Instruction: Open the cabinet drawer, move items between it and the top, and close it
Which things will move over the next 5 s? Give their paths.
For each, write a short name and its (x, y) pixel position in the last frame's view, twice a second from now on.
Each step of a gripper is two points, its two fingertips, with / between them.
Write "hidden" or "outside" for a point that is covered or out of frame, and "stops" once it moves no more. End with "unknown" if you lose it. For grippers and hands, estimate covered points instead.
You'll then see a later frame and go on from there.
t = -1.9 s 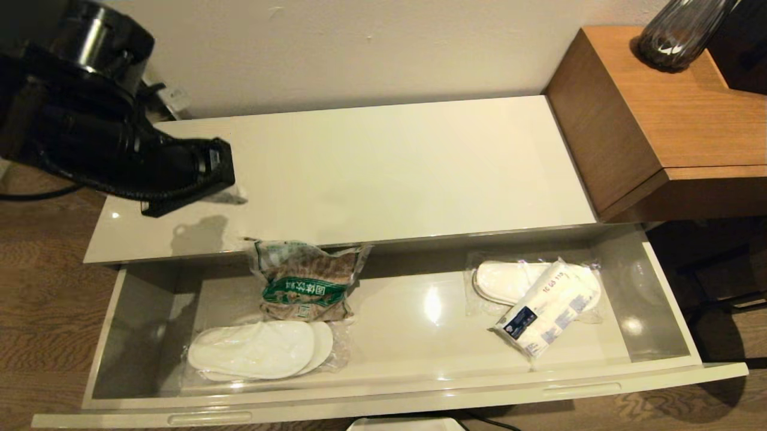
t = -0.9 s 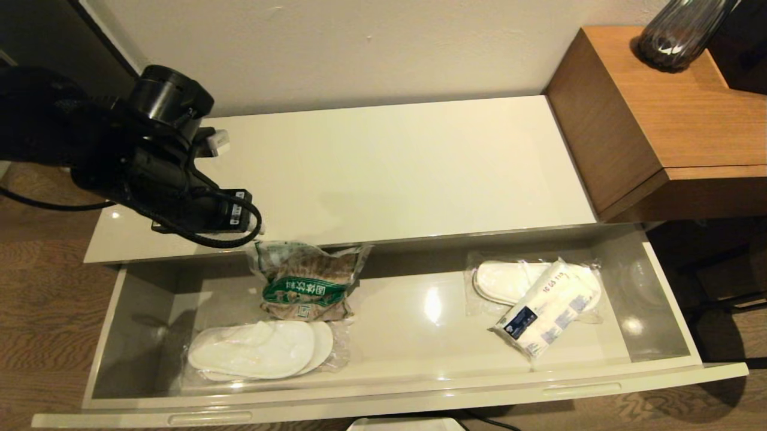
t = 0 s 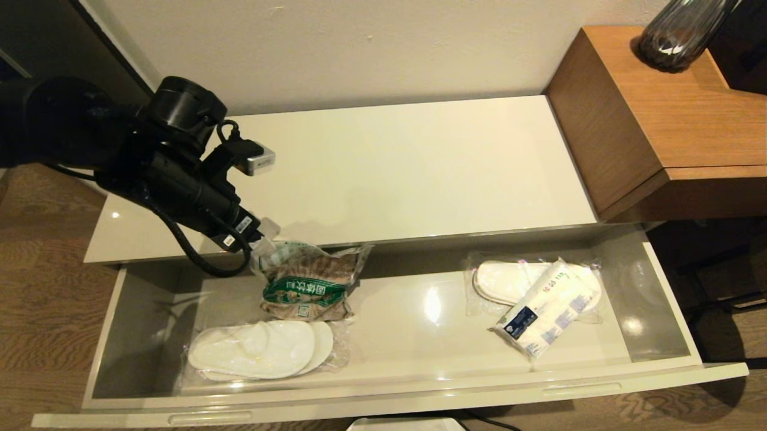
robot's left gripper: (229, 216)/(271, 249) (250, 204)/(278, 245) (252, 220)/(271, 267) (268, 235)/(284, 284) (277, 213)/(296, 260) (282, 230)/(299, 276) (287, 235)/(300, 270) (293, 252)/(294, 254) (294, 223)/(295, 225) (252, 233)/(252, 235) (228, 261)/(228, 264)

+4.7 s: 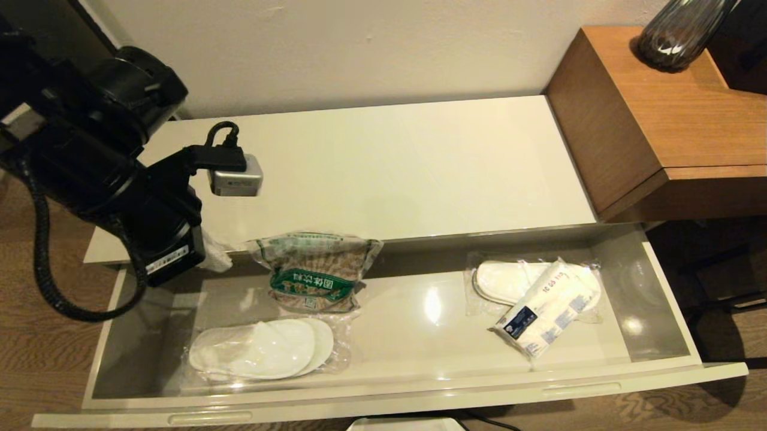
green and clear drink powder bag: (316, 272) (316, 272) (316, 272) (316, 272) (317, 272) (319, 275) (326, 278) (327, 280) (318, 283) (315, 298) (296, 279)
robot's left gripper: (225, 260)/(226, 263) (235, 256)/(235, 259) (263, 201)/(280, 230) (273, 215)/(292, 256) (280, 235)/(300, 280) (280, 256)/(298, 304) (286, 256)/(307, 302) (288, 248)/(305, 280) (291, 259)/(292, 260) (279, 281)/(280, 283) (262, 255)/(263, 258)

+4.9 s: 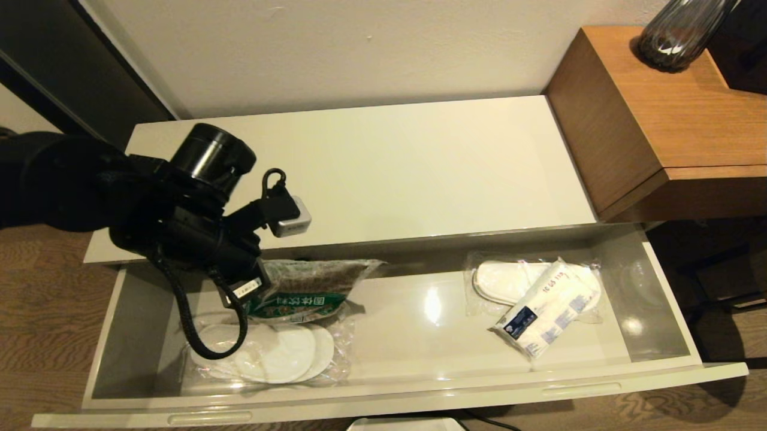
green and clear drink powder bag: (302, 291) (280, 247) (259, 208) (241, 179) (223, 157) stops
robot's left gripper: (267, 267)/(268, 270) (237, 210)/(238, 213) (210, 117)/(212, 119) (183, 80)/(186, 81) (188, 94)/(213, 107) (139, 52)/(199, 83) (49, 108)/(131, 154) outside/(43, 271) outside outside outside

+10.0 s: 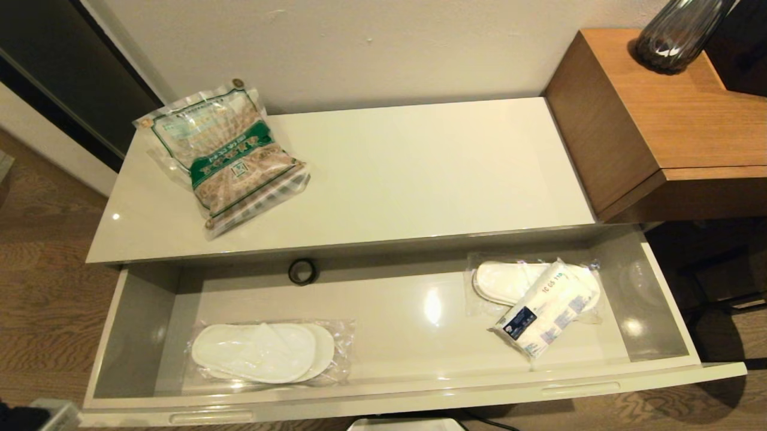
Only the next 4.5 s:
glossy white cabinet drawer: (389, 326) (389, 326) (387, 302) (384, 276) (381, 254) stops
robot's left gripper: outside outside (195, 414)/(197, 413) (183, 314)/(186, 313) (161, 289)/(164, 287) (51, 340)/(54, 339) outside outside outside outside

